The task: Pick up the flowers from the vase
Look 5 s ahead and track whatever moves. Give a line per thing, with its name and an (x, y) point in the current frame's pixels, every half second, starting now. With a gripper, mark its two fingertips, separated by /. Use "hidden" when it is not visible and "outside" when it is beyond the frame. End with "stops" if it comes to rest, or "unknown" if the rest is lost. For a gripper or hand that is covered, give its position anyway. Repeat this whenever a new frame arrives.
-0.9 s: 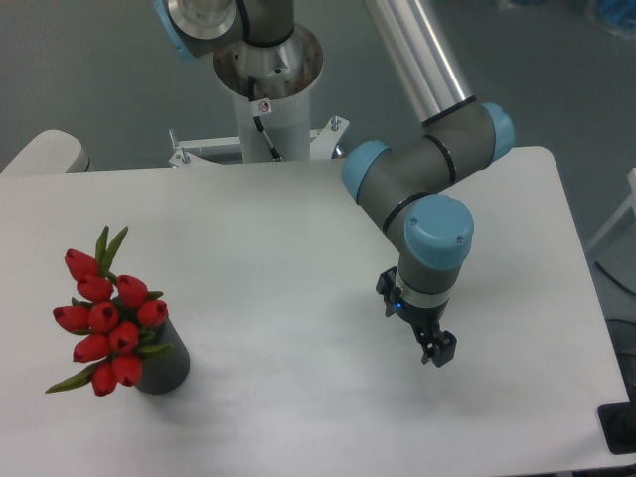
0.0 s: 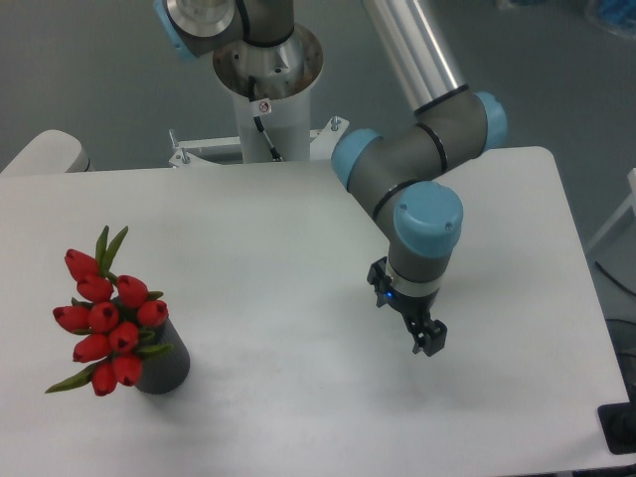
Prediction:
red tulip bouquet: (109, 321) (109, 321) (109, 321) (109, 321) (109, 321) (109, 321) (99, 321) (87, 319) (86, 319) (93, 316) (118, 311)
gripper: (419, 348)/(385, 306) (374, 327)/(340, 286) (307, 316)/(270, 274) (218, 308)/(182, 258) (182, 318)/(150, 263) (141, 340)/(113, 283) (121, 346)/(97, 293) (104, 324)/(100, 315) (97, 327)/(92, 318) (100, 323)/(93, 313) (112, 319)/(104, 308)

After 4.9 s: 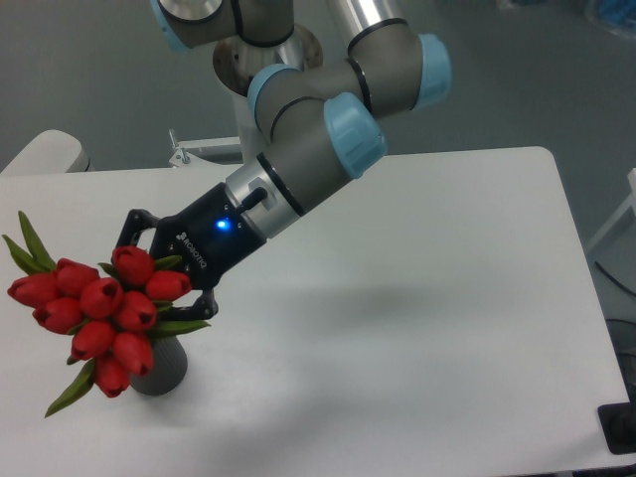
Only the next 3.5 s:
red tulip bouquet: (106, 312) (157, 308) (207, 304) (294, 329) (348, 357) (367, 357) (379, 353) (383, 367)
gripper: (107, 321)/(99, 311) (130, 310)/(121, 299) (173, 313)/(164, 302) (278, 344)/(268, 334) (347, 369)/(339, 365) (376, 343)/(370, 340) (393, 325)/(391, 324) (400, 344)/(397, 342)

